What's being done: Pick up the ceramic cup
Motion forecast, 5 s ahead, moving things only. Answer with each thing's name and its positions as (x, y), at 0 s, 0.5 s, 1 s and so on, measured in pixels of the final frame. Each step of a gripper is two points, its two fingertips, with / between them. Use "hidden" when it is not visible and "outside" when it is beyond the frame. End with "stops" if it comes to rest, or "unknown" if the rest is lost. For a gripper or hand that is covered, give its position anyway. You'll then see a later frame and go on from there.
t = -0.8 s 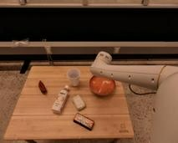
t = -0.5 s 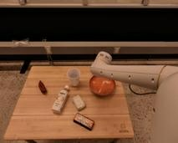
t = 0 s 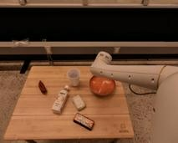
translucent white cup: (74, 77) (74, 77) (74, 77) (74, 77) (74, 77) (74, 77) (74, 77) (74, 78) (76, 79) (77, 77) (76, 73)
robot's right gripper: (107, 78)/(90, 76) (107, 78)/(90, 76) (107, 78)/(90, 76) (107, 78)/(90, 76) (99, 74)/(82, 75) (91, 75)/(74, 78) (89, 76)/(72, 80) (86, 77)/(74, 80) (82, 79)/(79, 80) (82, 77)/(81, 77) (82, 73)/(81, 73)

